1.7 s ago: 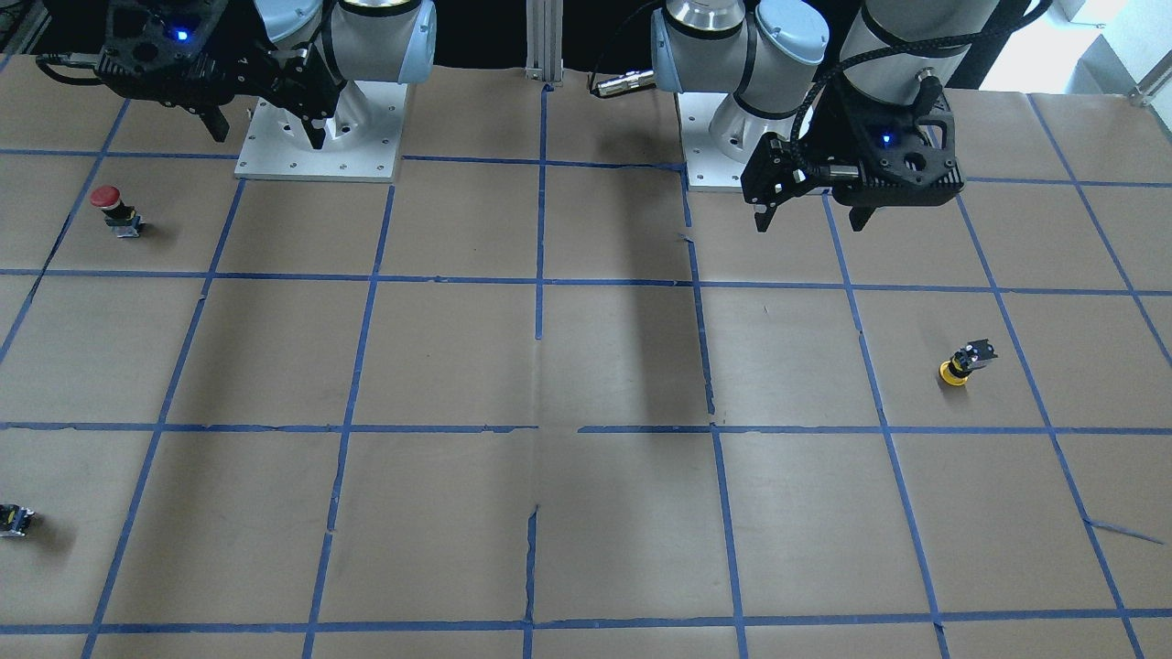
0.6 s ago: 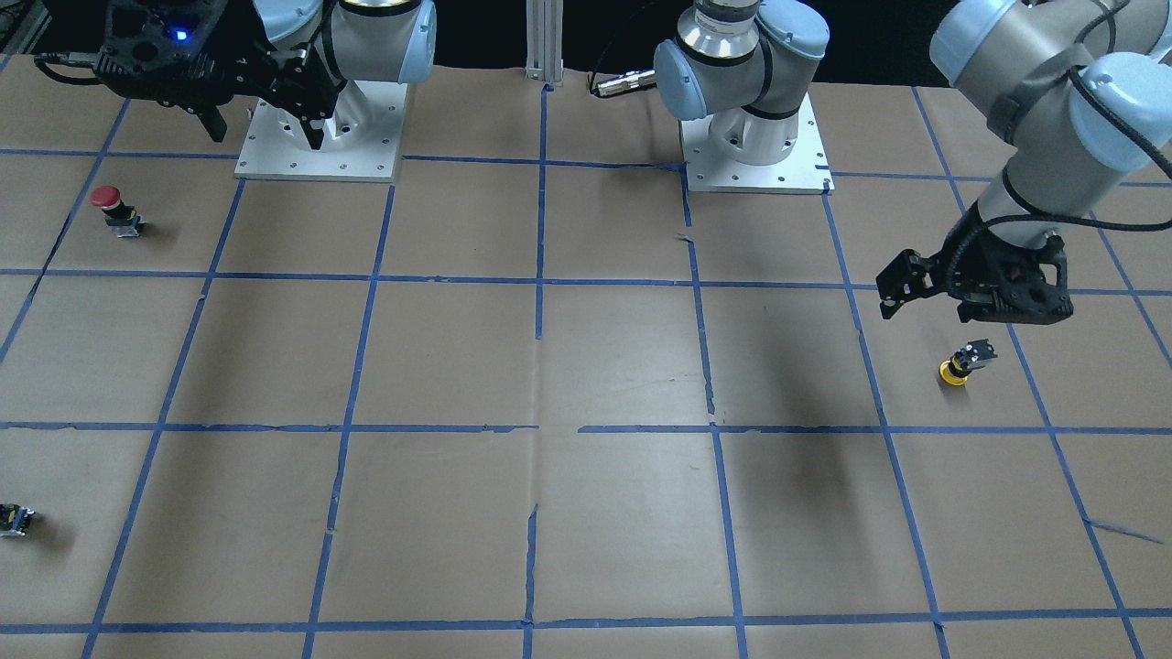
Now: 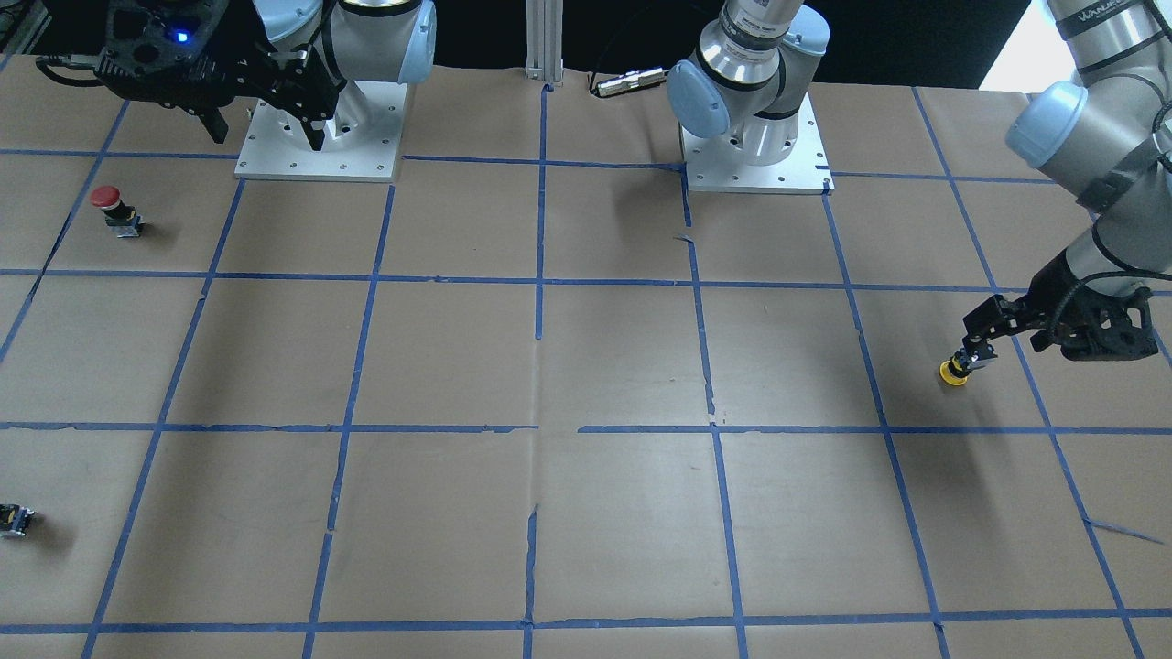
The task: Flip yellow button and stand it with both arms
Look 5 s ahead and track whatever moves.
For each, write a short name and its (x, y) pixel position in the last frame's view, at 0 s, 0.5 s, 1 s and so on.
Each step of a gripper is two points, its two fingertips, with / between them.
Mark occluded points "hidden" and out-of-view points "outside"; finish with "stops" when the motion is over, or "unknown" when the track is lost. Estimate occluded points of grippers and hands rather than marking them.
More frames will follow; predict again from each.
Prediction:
yellow push button: (967, 362) (967, 362) (967, 362) (967, 362) (964, 359) (952, 345) (940, 331) (802, 272) (652, 210) (554, 147) (500, 92)
robot's left gripper: (1028, 347)/(965, 348) (1021, 353)/(965, 355) (1012, 356)/(962, 359) (998, 356)/(951, 360) (976, 366)/(946, 367) (984, 366)/(961, 367) (964, 337)/(939, 335) (806, 295)/(786, 282) (655, 237)/(638, 213) (543, 146)/(532, 110) (511, 111)/(502, 69)
robot's right gripper: (315, 144)/(227, 137) (317, 145)/(229, 138) (317, 145)/(230, 138) (317, 145)/(230, 138) (318, 145)/(230, 138) (318, 145)/(231, 138) (317, 147)/(231, 138) (357, 153)/(282, 142) (418, 167)/(372, 145) (420, 176)/(403, 140) (433, 150)/(429, 111)

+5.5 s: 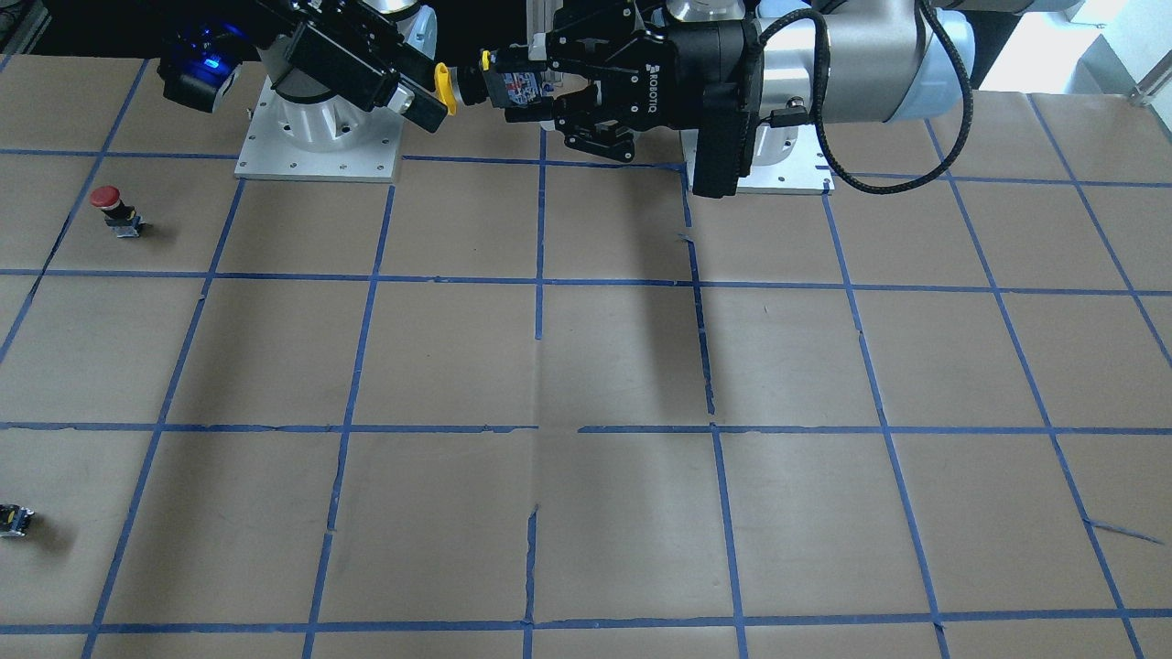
yellow push button: (491, 84) (491, 79) (491, 74) (491, 69) (492, 68) (492, 67) (477, 77) (404, 132) (322, 177) (232, 210) (156, 244)
robot's left gripper: (501, 105)/(493, 63) (499, 100)/(492, 57) (499, 98)/(492, 55) (499, 93)/(492, 48) (499, 89)/(492, 44) (501, 93)/(492, 37) (518, 116)/(502, 12) (526, 125)/(504, 23) (581, 209)/(531, 138) (691, 270)/(619, 234) (811, 266)/(726, 261)
robot's right gripper: (439, 120)/(439, 82) (446, 119)/(445, 80) (450, 97)/(448, 59) (460, 85)/(459, 53) (474, 74)/(473, 58) (474, 76)/(473, 59) (468, 79)/(468, 64) (409, 129)/(406, 115) (286, 186)/(277, 172) (197, 216)/(182, 200) (162, 247)/(135, 240)

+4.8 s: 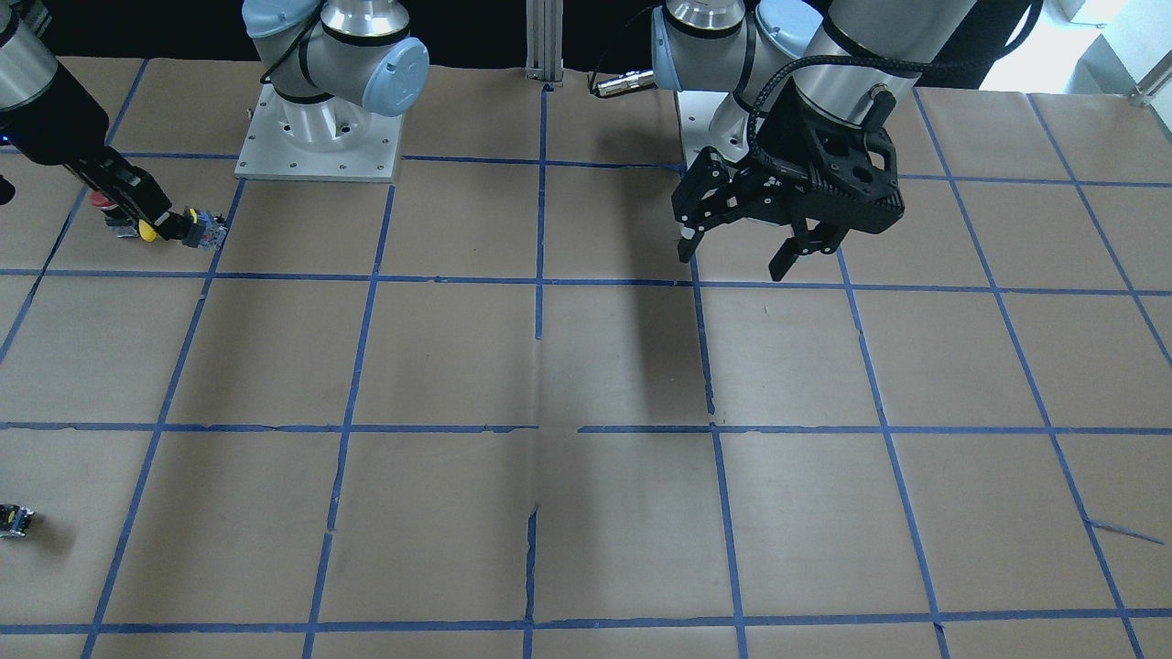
yellow push button: (181, 229) (124, 263) (67, 297) (41, 326) (45, 334) (56, 337) (67, 340) stops
robot's left gripper: (766, 276)/(684, 258) (838, 258)/(751, 259) (835, 260)/(749, 261) (833, 256)/(747, 257) (832, 250)/(746, 251) stops
robot's right gripper: (174, 232)/(152, 220) (130, 264)/(98, 265) (72, 296)/(35, 308) (45, 321)/(9, 339) (51, 325)/(17, 345) (68, 326)/(38, 345) (75, 327)/(46, 345) (77, 326)/(49, 345) (86, 312)/(28, 349) (68, 304)/outside (37, 288)/outside

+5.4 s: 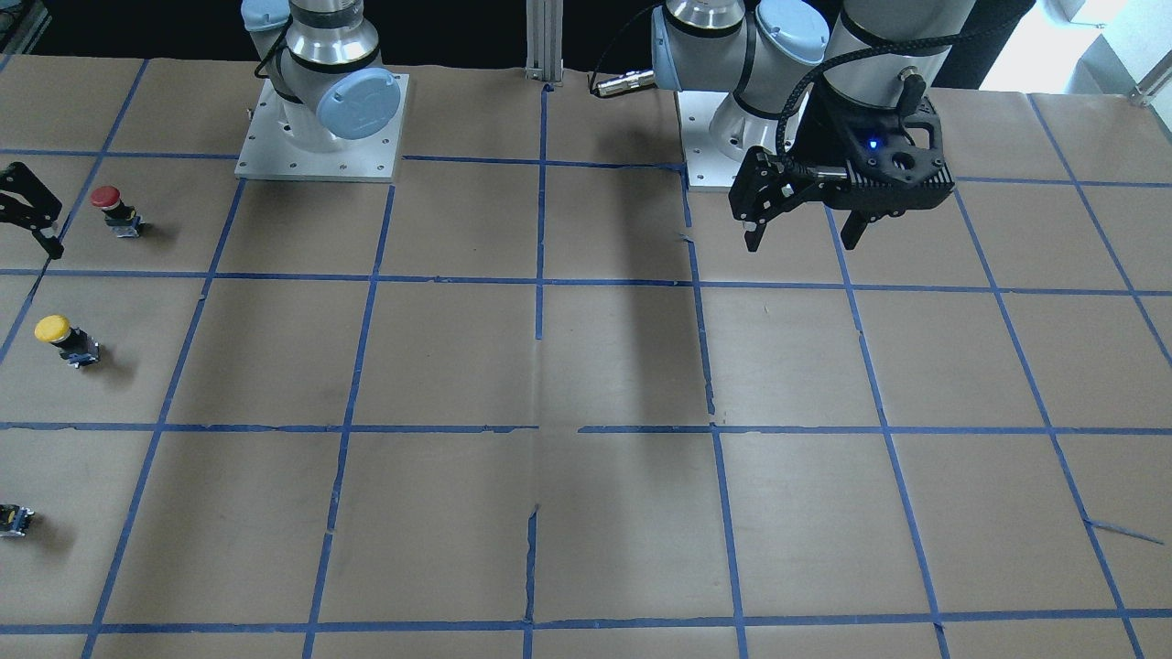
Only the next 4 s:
robot's right gripper: (57, 258)/outside (80, 239)/(5, 236) (140, 227)/(77, 205) (261, 203)/(189, 177) (311, 191)/(233, 167) (318, 194)/(236, 177) (312, 216)/(226, 201) (304, 208)/(216, 189) (321, 182)/(237, 161)

